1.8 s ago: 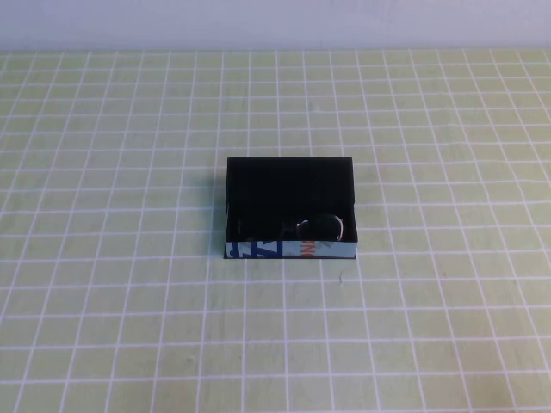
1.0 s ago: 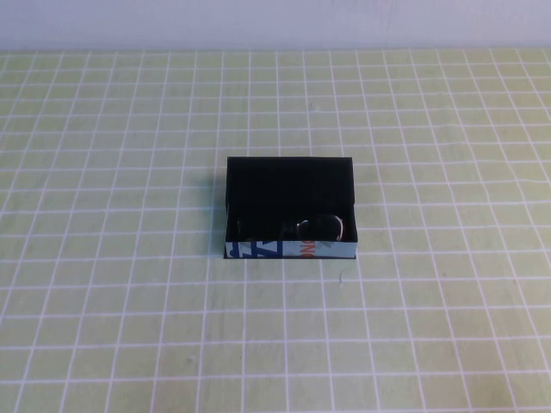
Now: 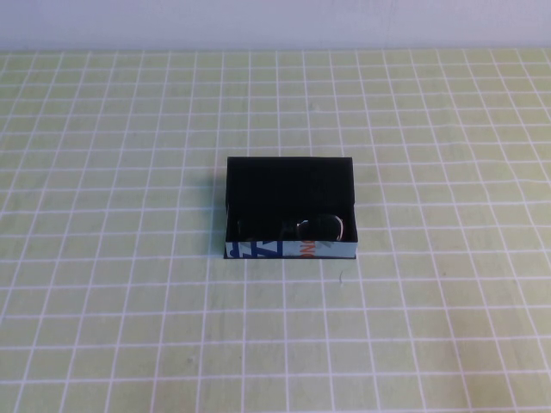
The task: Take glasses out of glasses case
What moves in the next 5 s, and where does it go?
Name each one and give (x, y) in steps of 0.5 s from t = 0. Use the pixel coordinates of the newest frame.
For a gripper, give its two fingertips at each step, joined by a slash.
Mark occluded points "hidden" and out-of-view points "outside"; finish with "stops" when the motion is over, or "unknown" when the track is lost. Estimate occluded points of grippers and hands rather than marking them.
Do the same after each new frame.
robot's right gripper: outside outside (514, 350)/(514, 350) (347, 279)/(347, 279) (292, 230)/(294, 214) (285, 230)/(285, 212) (289, 227)/(289, 208) stops

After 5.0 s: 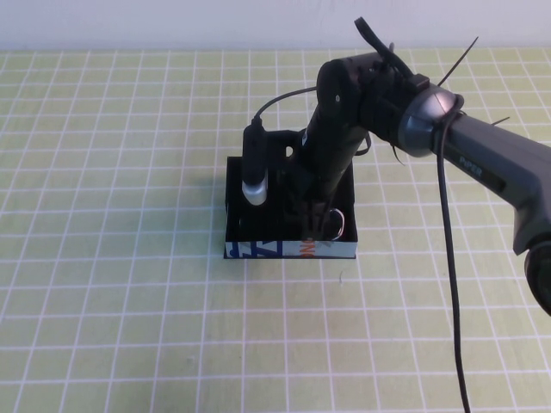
black-framed glasses: (292, 227) (292, 226) (292, 227) (294, 192) (362, 185) (438, 226) (454, 254) (450, 257) stops
robot's right gripper: (290, 227)/(290, 209) (293, 231)/(293, 212) (295, 230)/(295, 216) (290, 212)/(290, 211) (338, 175)/(339, 173) (462, 233)/(463, 233) (440, 255)/(442, 255) (434, 259)/(457, 261) (456, 226)/(480, 227) (529, 269)/(529, 269) outside

